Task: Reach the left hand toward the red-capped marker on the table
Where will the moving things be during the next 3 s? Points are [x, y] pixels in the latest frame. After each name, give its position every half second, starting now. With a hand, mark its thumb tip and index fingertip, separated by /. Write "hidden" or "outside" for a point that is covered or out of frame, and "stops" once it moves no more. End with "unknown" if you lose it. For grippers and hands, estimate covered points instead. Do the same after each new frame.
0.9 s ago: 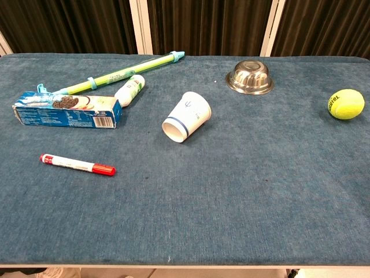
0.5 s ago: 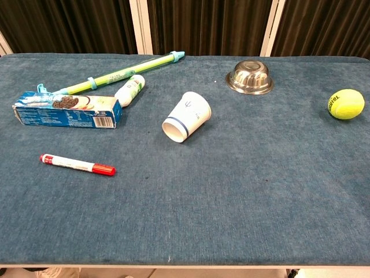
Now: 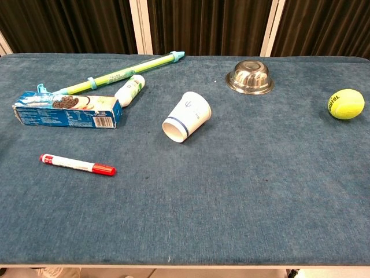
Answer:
red-capped white marker: [78, 165] [78, 165] [78, 165] [78, 165] [78, 165] [74, 157] [67, 106]
left robot hand: outside [10, 176]/[12, 120] [35, 173]/[47, 138] [55, 172]/[71, 151] [67, 170]/[76, 158] [65, 159]/[71, 150] [55, 110]/[63, 99]

